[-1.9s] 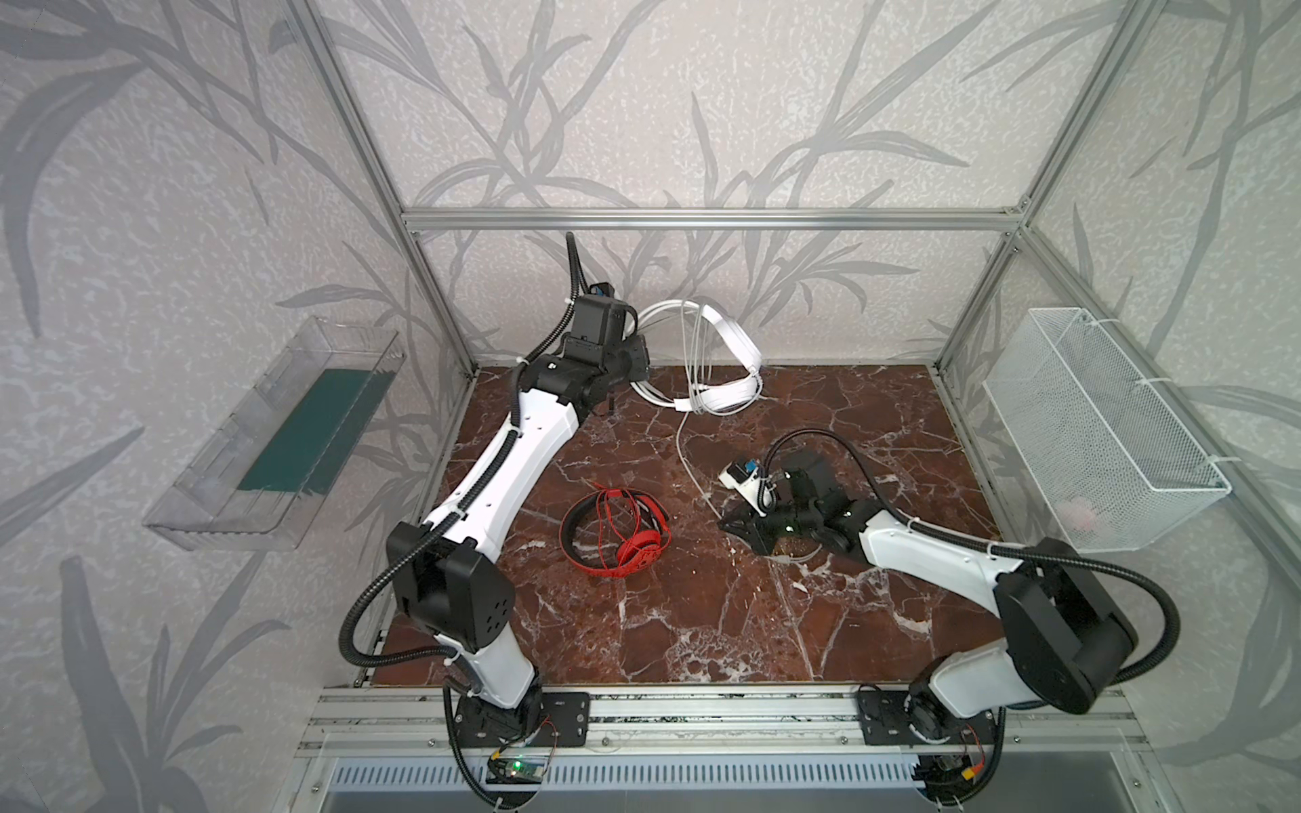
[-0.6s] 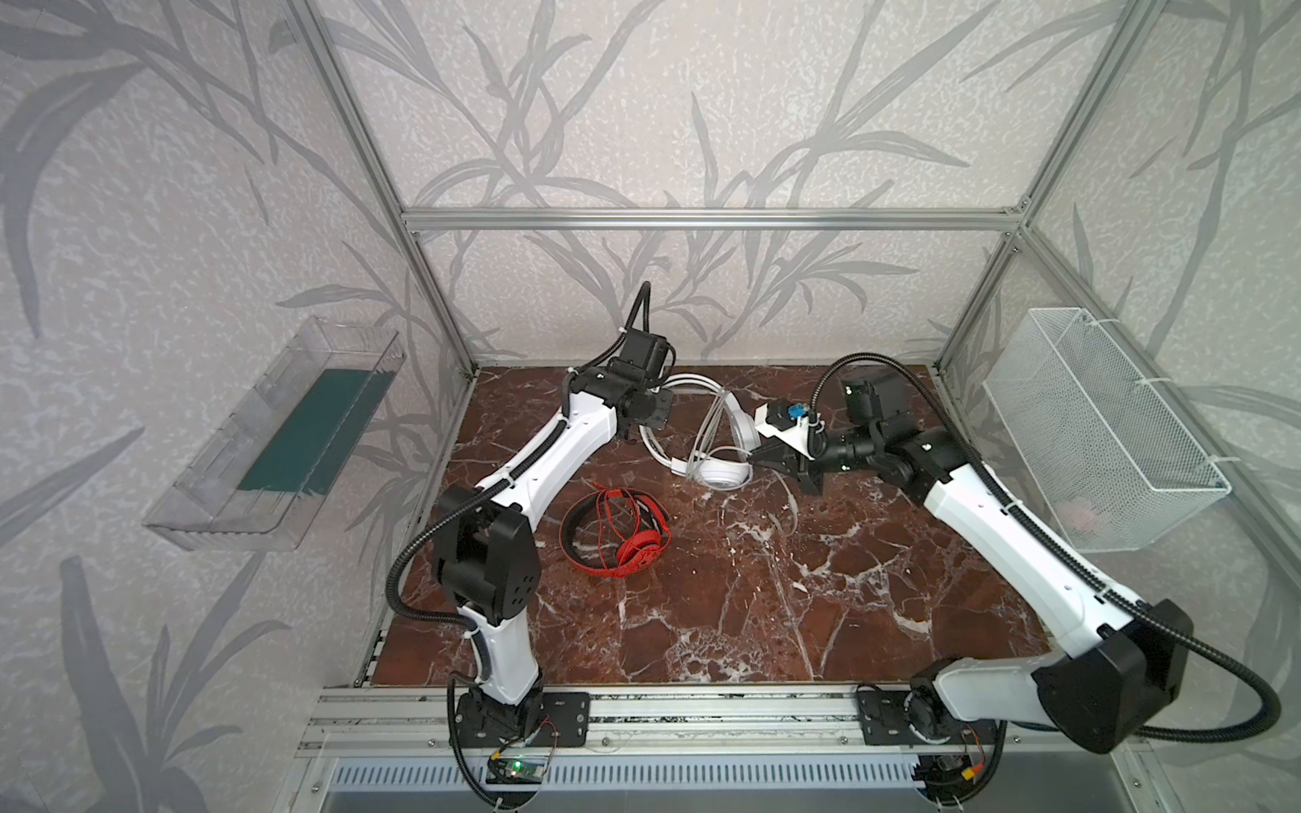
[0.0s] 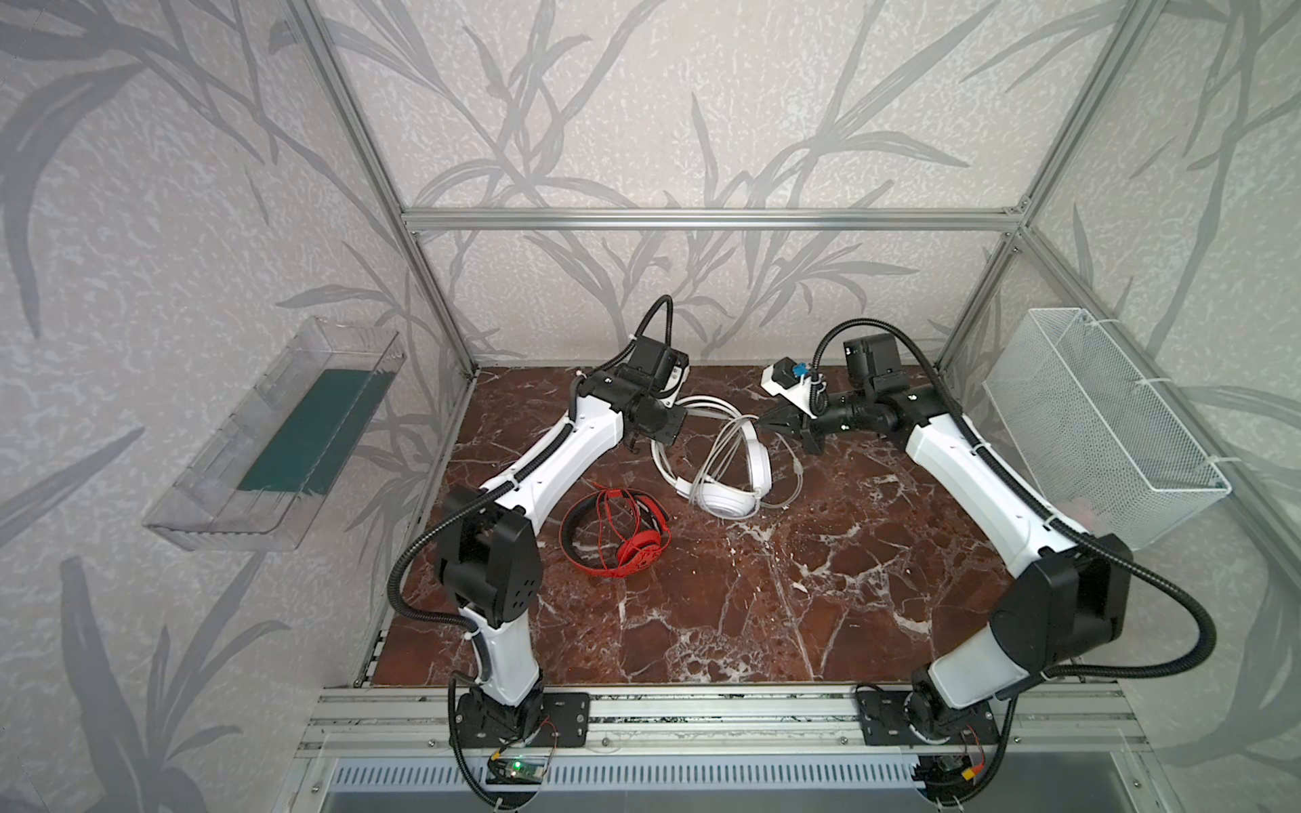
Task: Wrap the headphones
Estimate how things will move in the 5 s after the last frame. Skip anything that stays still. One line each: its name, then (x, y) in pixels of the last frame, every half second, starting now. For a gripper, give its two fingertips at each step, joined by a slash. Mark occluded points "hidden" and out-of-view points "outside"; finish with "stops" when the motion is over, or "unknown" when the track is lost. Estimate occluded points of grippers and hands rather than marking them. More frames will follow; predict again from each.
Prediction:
white headphones with cable: (713, 459) (718, 463) (722, 463) (730, 449) (720, 432) (709, 415) (697, 409) (686, 409) (681, 409) stops
robot's left gripper: (670, 423)/(671, 423) (677, 425)/(677, 425) (682, 425)/(682, 425) (685, 417)/(685, 417) (676, 414)/(676, 414) (657, 409)/(657, 409) (647, 411)/(647, 411) (639, 416)/(639, 416) stops
robot's right gripper: (757, 422)/(757, 422) (752, 417)/(752, 416) (750, 426)/(756, 420) (752, 435)/(761, 432) (756, 463)/(771, 467) (738, 498)/(758, 501) (728, 483)/(750, 483) (719, 471)/(740, 474) (711, 454)/(730, 460) stops

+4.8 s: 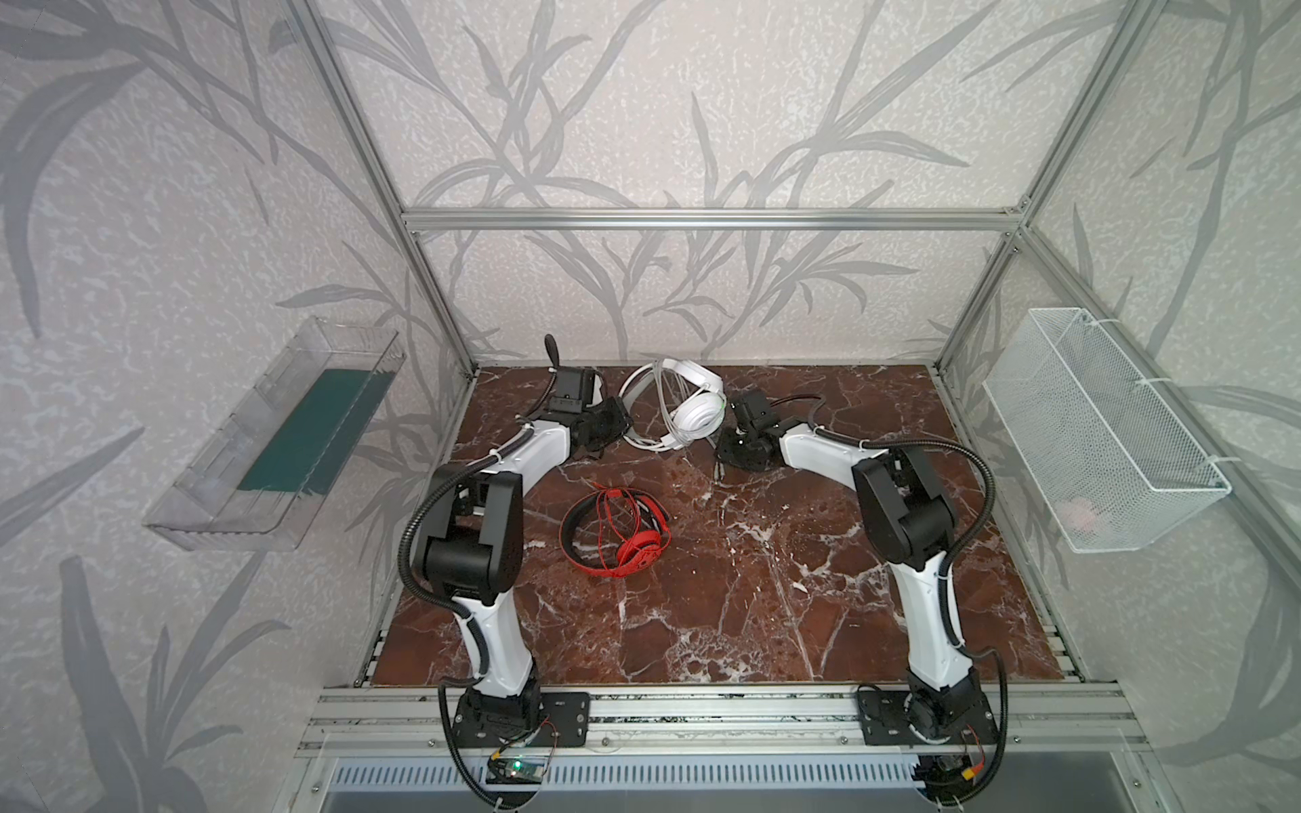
white headphones with cable: (675, 404) (676, 409) (678, 409) (680, 412) (681, 415) (686, 416) (697, 423) (709, 444) (725, 465) (742, 478) (748, 480)
robot's left gripper: (632, 421)/(632, 421) (637, 429)/(637, 429) (639, 428)/(639, 428) (645, 429)/(645, 429) (645, 432)/(645, 432) (643, 430)/(643, 430) (652, 442)/(652, 441) (662, 454)/(662, 454) (681, 468)/(681, 468) (693, 481)/(693, 481) (699, 485)/(699, 485)
robot's right gripper: (715, 454)/(729, 459) (710, 452)/(725, 456) (710, 453)/(722, 455) (725, 465)/(732, 465) (736, 478)/(737, 478) (737, 512)/(738, 512) (730, 537)/(731, 536) (734, 535)/(734, 535) (738, 516)/(739, 515) (741, 500)/(742, 499) (736, 489)/(736, 489)

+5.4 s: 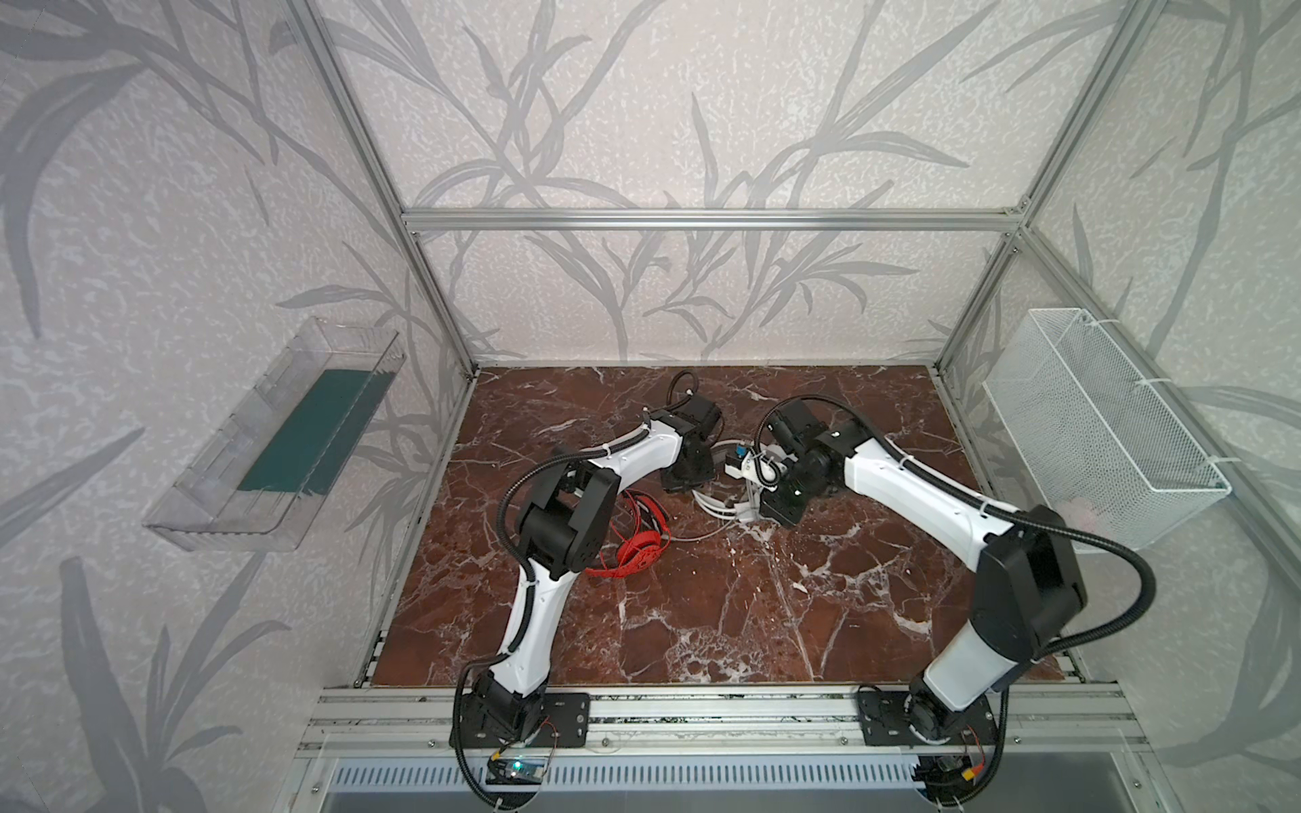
robot's left gripper: (694, 484)/(695, 484) (692, 484)/(704, 481) (685, 485)/(718, 478) (690, 467)/(722, 465) (699, 528)/(725, 532) (702, 556)/(722, 561) (723, 565)/(740, 568) (749, 564)/(763, 565) (730, 536)/(744, 538) (707, 579)/(707, 579) (749, 575)/(749, 575)
robot's right gripper: (762, 512)/(763, 512) (786, 516)/(786, 516) (797, 516)/(797, 515) (794, 521)/(794, 521) (784, 534)/(784, 534) (775, 565)/(775, 564) (771, 566)/(778, 563) (782, 566)/(801, 558) (786, 563)/(809, 553) (791, 555)/(819, 543) (797, 568)/(825, 557)

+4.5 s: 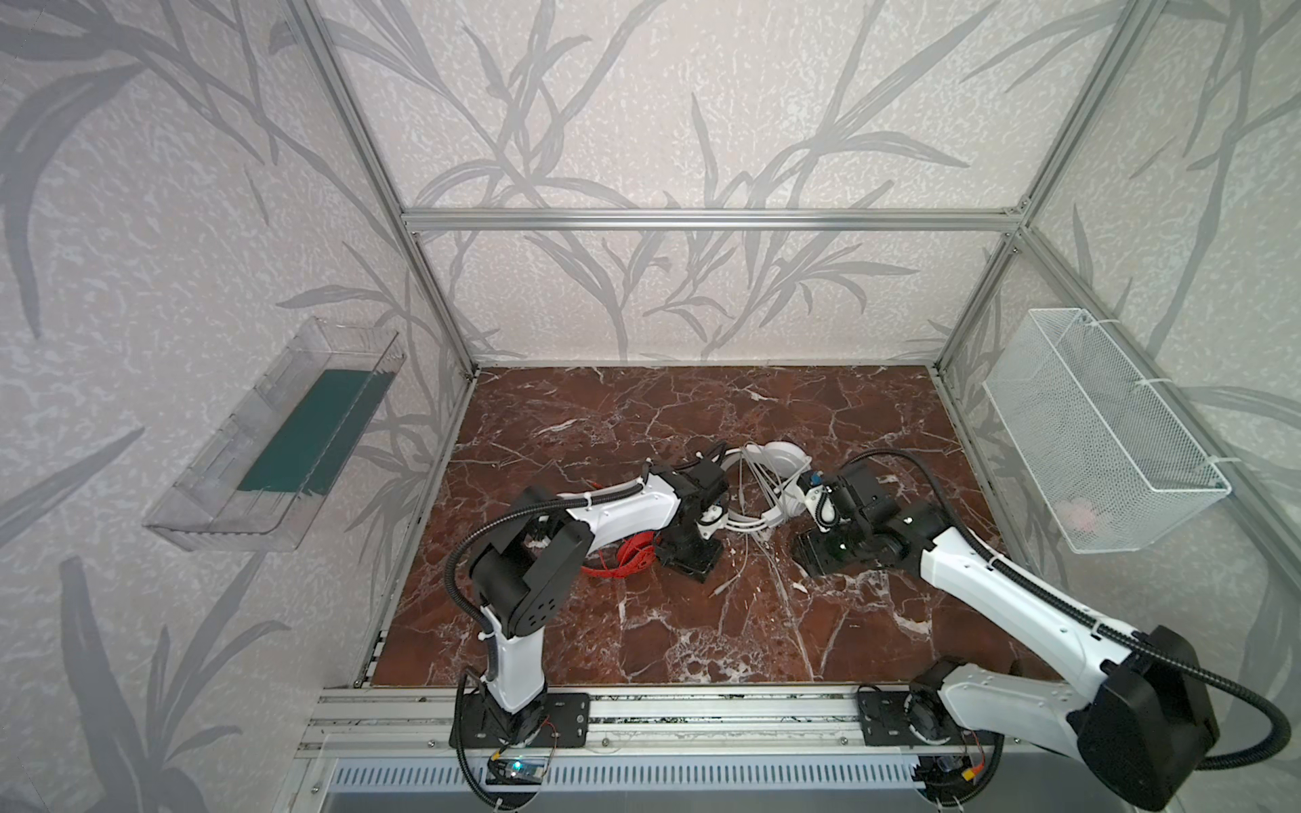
robot's left gripper: (705, 580)/(705, 580) (747, 576)/(747, 576) (742, 541)/(742, 541) (626, 477)/(659, 476) (591, 479)/(635, 470) (589, 482)/(633, 473) (597, 479)/(640, 471) (601, 481)/(643, 473) stops
robot's right gripper: (791, 555)/(818, 543) (797, 567)/(825, 556) (795, 574)/(825, 564) (750, 576)/(788, 564) (746, 580)/(782, 573) (760, 593)/(776, 590) (764, 593)/(795, 581) (763, 578)/(797, 563) (781, 582)/(798, 574) (787, 583)/(790, 581) (785, 582)/(787, 580)

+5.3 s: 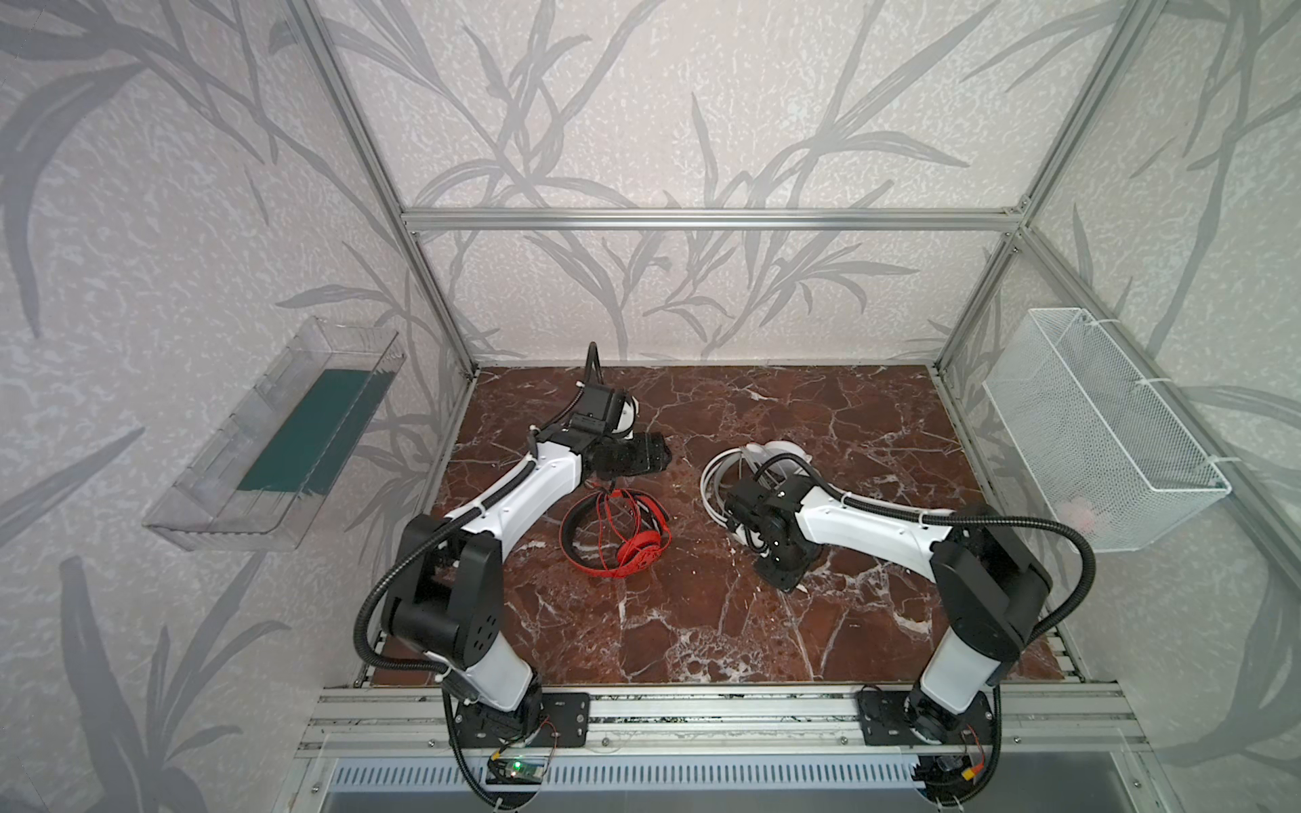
robot's left gripper: (637, 463)/(672, 456) (693, 482)/(724, 483) (702, 497)/(722, 500) (709, 490)/(710, 491) stops
robot's right gripper: (785, 578)/(787, 575) (787, 576)/(789, 573) (790, 573)/(792, 570) (798, 578)/(800, 576) (786, 582)/(787, 578) (768, 540)/(768, 536) (778, 573)/(779, 570) (785, 597)/(788, 595) stops

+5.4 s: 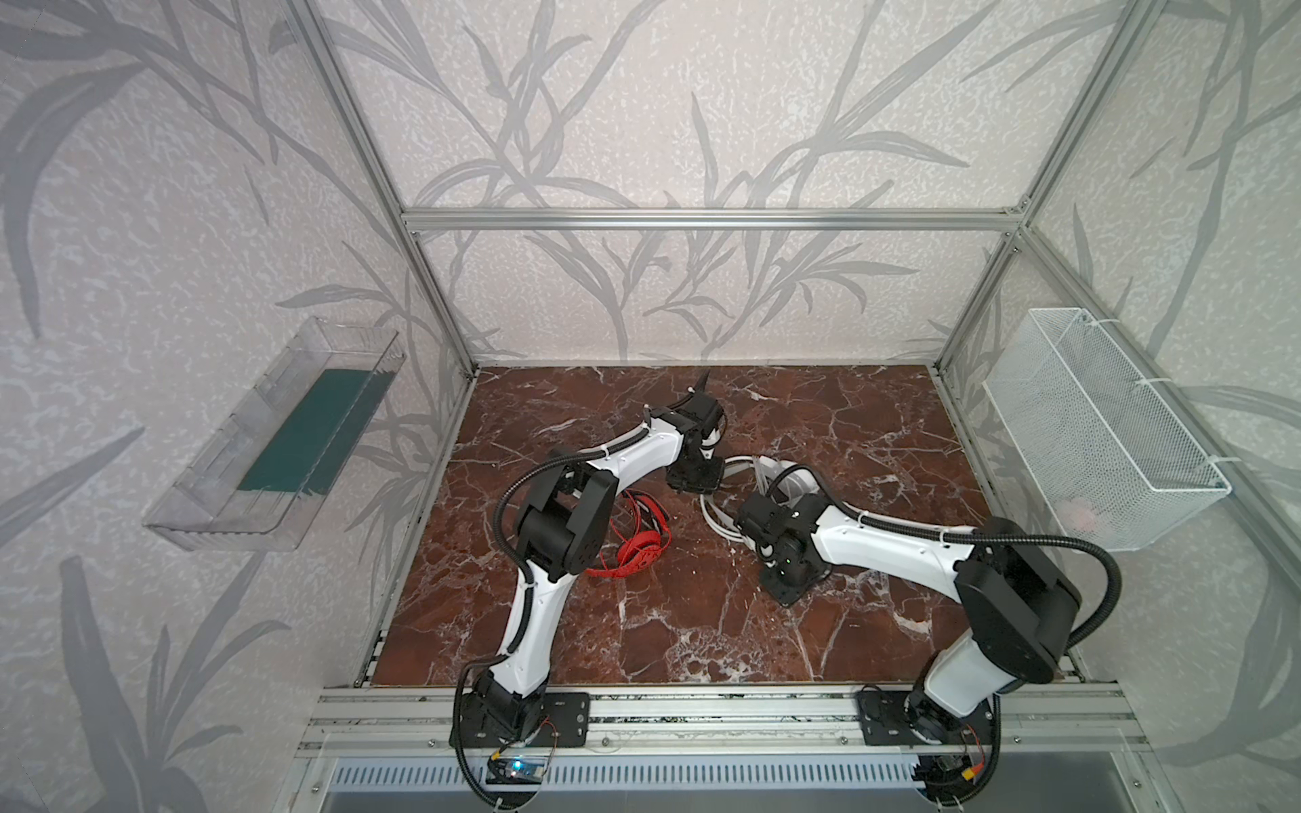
robot's right gripper: (785, 591)/(787, 589) (772, 562)/(773, 560) (760, 529)/(760, 526) (757, 529)/(757, 526) (780, 585)/(782, 583) (775, 597)/(780, 592) (770, 606)/(787, 593) (776, 607)/(780, 604) (775, 599)/(776, 598) (769, 589)/(770, 588) (762, 604)/(775, 591)

